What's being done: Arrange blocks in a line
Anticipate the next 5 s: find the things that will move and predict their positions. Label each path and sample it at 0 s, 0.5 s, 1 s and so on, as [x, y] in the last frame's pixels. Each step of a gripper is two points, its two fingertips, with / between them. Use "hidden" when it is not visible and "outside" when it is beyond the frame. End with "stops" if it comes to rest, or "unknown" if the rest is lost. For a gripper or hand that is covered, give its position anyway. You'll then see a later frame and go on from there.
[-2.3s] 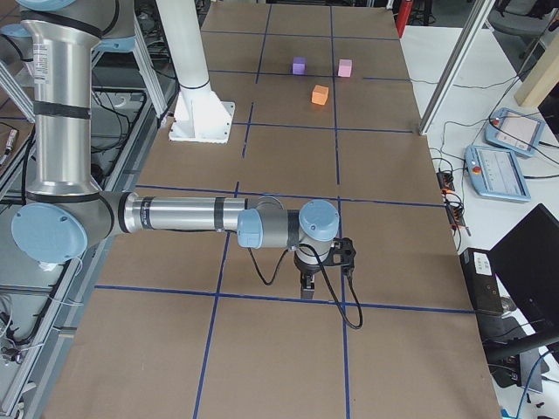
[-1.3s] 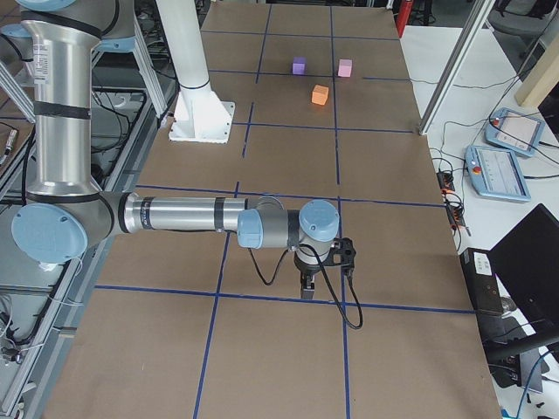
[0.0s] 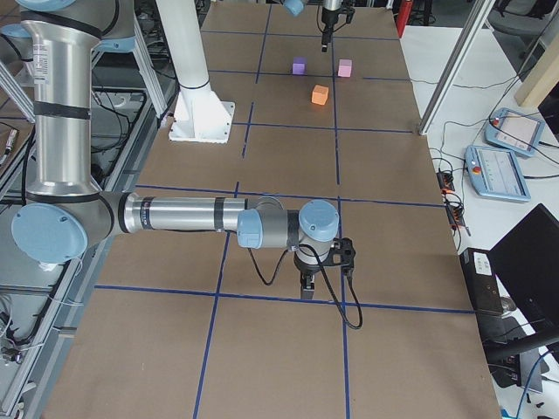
orange block: [320, 95] [320, 95] [320, 95] [320, 95] [320, 95] [320, 95] [320, 94] [322, 88] [324, 75] [325, 66] [324, 64]
right gripper: [324, 52]/[325, 47] [322, 66]/[323, 60] [319, 79]/[321, 74] [317, 93]/[319, 87] [318, 96]/[320, 89] [319, 99]/[321, 92] [320, 98]/[321, 92] [321, 91]/[322, 85] [324, 78]/[325, 72] [326, 68]/[326, 63] [325, 67]/[326, 62]

